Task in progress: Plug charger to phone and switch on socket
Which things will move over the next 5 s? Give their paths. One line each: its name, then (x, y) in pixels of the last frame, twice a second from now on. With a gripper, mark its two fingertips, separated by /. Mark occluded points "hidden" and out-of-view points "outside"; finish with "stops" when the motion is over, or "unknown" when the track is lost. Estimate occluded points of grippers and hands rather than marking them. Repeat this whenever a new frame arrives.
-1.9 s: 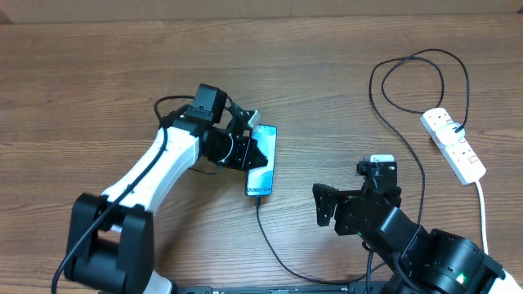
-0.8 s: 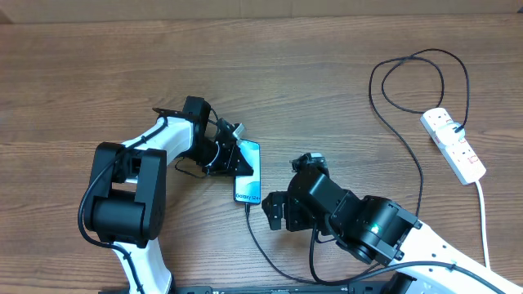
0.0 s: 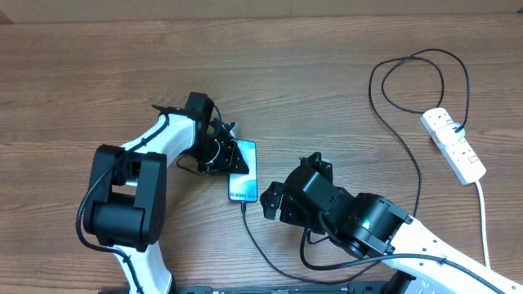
robot's left gripper: (232, 170)/(240, 168) (220, 164)/(236, 162) (182, 137)/(221, 136) (127, 174)/(186, 173) (105, 204)/(165, 199) (103, 207)/(163, 202) (55, 271)/(118, 251) outside outside stops
robot's right gripper: (266, 199)/(306, 208) (266, 199)/(306, 208) (271, 192)/(310, 201) (291, 187)/(333, 197) (368, 173)/(407, 200) (430, 174)/(455, 216) (444, 165)/(463, 209) (478, 177)/(478, 180) (493, 146)/(493, 146) (473, 140)/(473, 140) (469, 138)/(469, 138)

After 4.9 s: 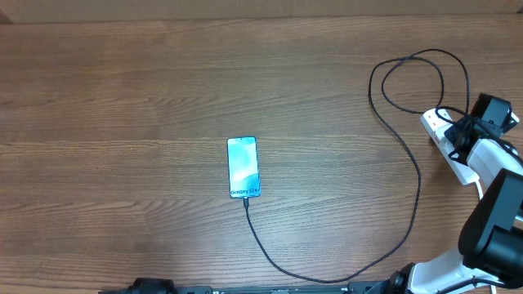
robot's left gripper: outside outside outside outside outside outside outside outside outside (47, 266)/(106, 252) (107, 168)/(153, 161)
robot's right gripper: (469, 138)/(469, 138) (467, 139)/(467, 139) (464, 141)/(464, 141) (463, 142)/(463, 142) (463, 142)/(463, 142) (461, 144)/(461, 144) (453, 152)/(453, 152) (436, 173)/(436, 173) (401, 146)/(401, 146) (414, 161)/(414, 161) (408, 176)/(408, 176)

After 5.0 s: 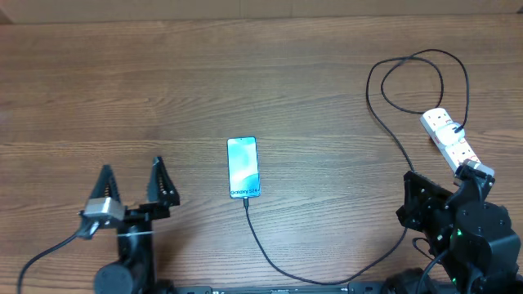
robot's left gripper: (107, 168)/(153, 161) (131, 178)/(170, 168) (131, 178)/(171, 168) (131, 178)/(171, 168) (131, 178)/(171, 169) (131, 178)/(171, 169) (132, 178)/(171, 169) (132, 178)/(171, 169) (131, 178)/(171, 169) (133, 175)/(178, 172) (132, 174)/(178, 173)
robot's right gripper: (408, 176)/(408, 176) (402, 177)/(410, 179) (403, 170)/(445, 178) (404, 184)/(448, 197) (405, 161)/(448, 166) (379, 160)/(417, 157) (386, 161)/(423, 165) (390, 160)/(427, 166) stops

